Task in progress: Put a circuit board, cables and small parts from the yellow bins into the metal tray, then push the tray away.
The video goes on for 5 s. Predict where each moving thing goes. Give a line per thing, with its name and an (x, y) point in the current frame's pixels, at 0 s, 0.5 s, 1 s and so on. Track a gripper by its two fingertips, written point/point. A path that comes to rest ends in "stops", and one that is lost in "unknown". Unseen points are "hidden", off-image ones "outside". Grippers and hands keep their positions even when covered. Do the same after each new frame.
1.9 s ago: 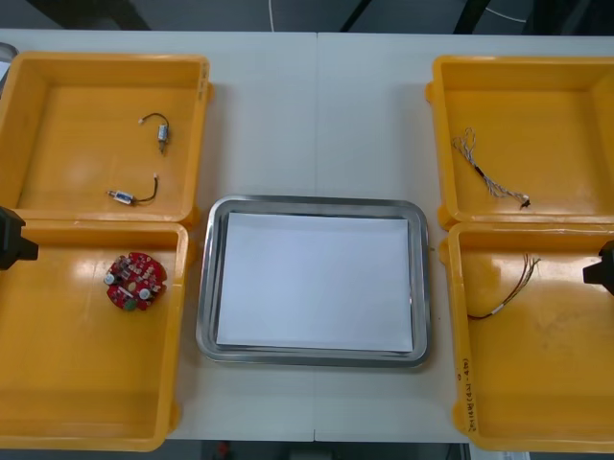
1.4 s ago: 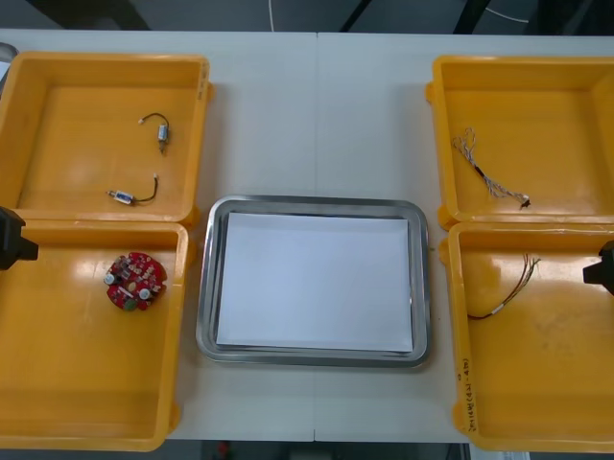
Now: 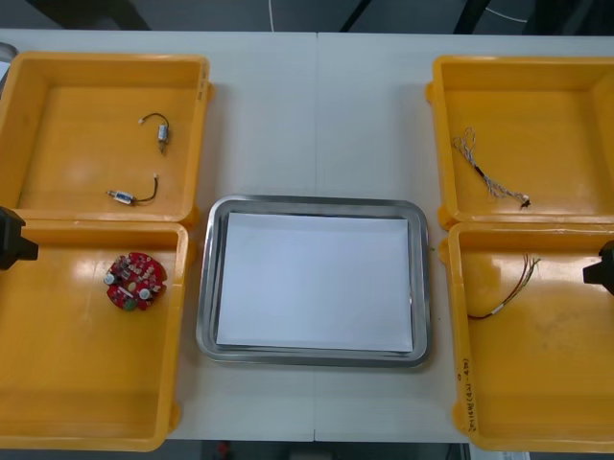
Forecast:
robot's left gripper: (32, 254)/outside (32, 254)/outside (32, 254)/outside (34, 256)/outside (48, 255)/(11, 260) (67, 269)/(35, 263) (87, 280)/(57, 271) (105, 295)/(77, 287) (116, 291)/(89, 282) (116, 284)/(89, 276) (122, 282)/(96, 273)
robot's right gripper: (585, 278)/outside (585, 278)/outside (585, 278)/outside (585, 278)/outside (584, 278)/outside (589, 286)/outside (588, 294)/outside (557, 291)/(590, 312) (509, 276)/(537, 300) (512, 275)/(537, 303) (501, 290)/(524, 318)

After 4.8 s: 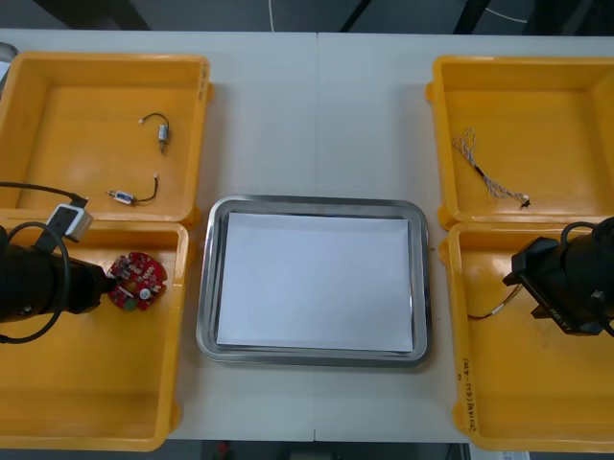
red round circuit board: (135, 281) (133, 281) (131, 281) (131, 278) (136, 261) (142, 245) (165, 241) (217, 253) (249, 281) (258, 301) (255, 310)
red, black and yellow cable: (509, 294) (509, 294) (509, 294) (509, 294) (509, 294) (509, 294) (509, 294) (507, 293) (520, 295) (549, 288) (587, 276)
robot's left gripper: (113, 283)/(87, 275) (126, 285)/(100, 277) (119, 285)/(111, 282) (106, 285)/(98, 282) (77, 269)/(68, 265) (90, 258)/(80, 253) (150, 245)/(139, 244) (201, 261)/(190, 259) (233, 292)/(223, 291) (242, 318)/(232, 315) (248, 321)/(222, 314)
robot's right gripper: (507, 284)/(531, 312) (498, 304)/(522, 331) (501, 307)/(525, 335) (492, 296)/(513, 324) (479, 297)/(497, 324) (473, 301)/(492, 328) (474, 297)/(492, 324) (482, 309)/(482, 310) (503, 321)/(503, 321) (557, 290)/(558, 290) outside

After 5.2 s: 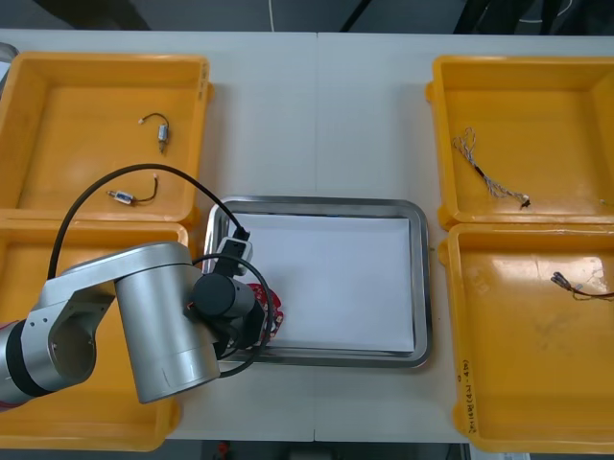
red, black and yellow cable: (602, 271) (611, 250) (609, 246) (589, 244) (516, 250) (440, 261) (382, 277) (357, 292) (354, 301) stops
small silver solenoid with wire: (129, 195) (129, 195) hidden (129, 195) (129, 195) (129, 195) (129, 195) (129, 195) (138, 192) (146, 188) (148, 187)
robot's left gripper: (250, 320)/(220, 313) (244, 303)/(212, 297) (198, 250)/(161, 251) (133, 196)/(95, 205) (107, 156)/(72, 172) (101, 147)/(72, 165) (119, 165)/(94, 185) (132, 175)/(111, 195) (140, 179)/(119, 198) (136, 184)/(134, 186) (139, 175)/(139, 175)
robot's right gripper: outside outside outside outside (539, 240)/(540, 239) (445, 259)/(445, 259) (407, 278)/(407, 278) (376, 286)/(376, 285) (368, 299)/(368, 298) (370, 300)/(370, 299) (370, 310)/(373, 279)

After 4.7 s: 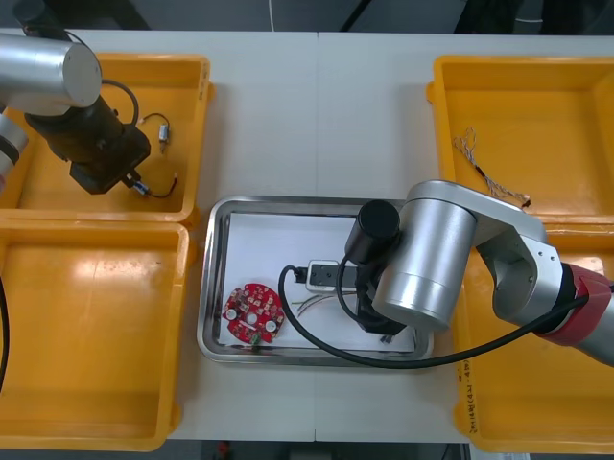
small silver solenoid with wire: (148, 187) (148, 187) (148, 187) (148, 187) (148, 187) (148, 187) (148, 187) (148, 189) (144, 186) (136, 172) (141, 161)
robot's left gripper: (137, 182)/(135, 185) (138, 167)/(138, 167) (116, 140)/(116, 140) (112, 121)/(91, 137) (111, 136)/(84, 157) (124, 146)/(102, 168) (144, 174)/(122, 193) (155, 184)/(135, 200) (147, 188)/(140, 194) (133, 164)/(125, 171) (134, 155)/(124, 160)
robot's right gripper: (370, 303)/(371, 291) (370, 310)/(374, 279) (391, 301)/(396, 267) (388, 257)/(397, 221) (448, 181)/(467, 148) (507, 120)/(537, 94) (543, 112)/(576, 93) (553, 123)/(587, 109) (551, 133)/(584, 122) (518, 128)/(547, 121) (492, 140)/(519, 134)

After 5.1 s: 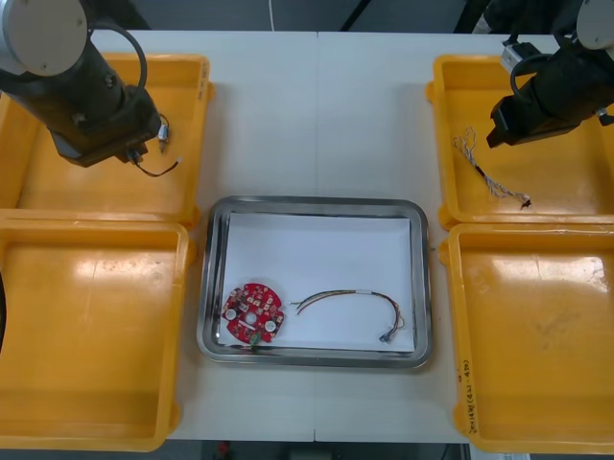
twisted white and purple cable: (485, 172) (485, 172) (485, 172) (485, 172) (485, 172) (486, 172) (491, 174) (510, 159) (539, 115) (499, 119) (434, 169)
small silver solenoid with wire: (143, 160) (201, 189) (248, 233) (257, 258) (261, 255) stops
robot's left gripper: (140, 154)/(130, 159) (199, 177)/(188, 180) (249, 220)/(238, 221) (259, 248)/(249, 248) (262, 247)/(248, 248) (266, 248)/(235, 249) (228, 209)/(194, 215) (162, 158)/(128, 170) (151, 113)/(119, 120) (142, 102)/(114, 112) (150, 117)/(123, 127)
robot's right gripper: (490, 145)/(517, 140) (480, 166)/(505, 160) (471, 180)/(496, 174) (466, 181)/(490, 174) (465, 181)/(489, 174) (475, 181)/(482, 179) (480, 185)/(481, 185) (531, 168)/(532, 168) (554, 120)/(555, 119) (504, 123)/(504, 123) (438, 178)/(438, 178)

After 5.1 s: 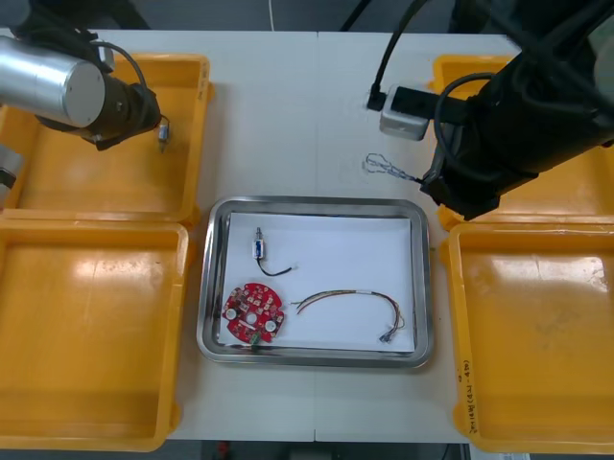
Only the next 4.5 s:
twisted white and purple cable: (420, 181) (374, 215) (351, 234) (350, 245) stops
small silver solenoid with wire: (160, 131) (160, 131) (160, 131) hidden hidden (146, 117) (145, 108) (171, 129) (198, 150) hidden
robot's left gripper: (156, 121)/(129, 130) (173, 126)/(147, 135) (177, 132)/(152, 141) (178, 129)/(157, 135) (169, 131)/(162, 133) (151, 120)/(144, 122) (151, 112)/(143, 114) (155, 117)/(145, 119) (182, 132)/(172, 134) (249, 186)/(240, 186)
robot's right gripper: (426, 188)/(427, 188) (382, 221)/(382, 220) (352, 238)/(352, 237) (353, 247)/(353, 246) (352, 256)/(354, 243) (351, 264)/(354, 235) (369, 270)/(370, 238) (375, 235)/(378, 198) (424, 191)/(436, 156) (518, 186)/(542, 157)

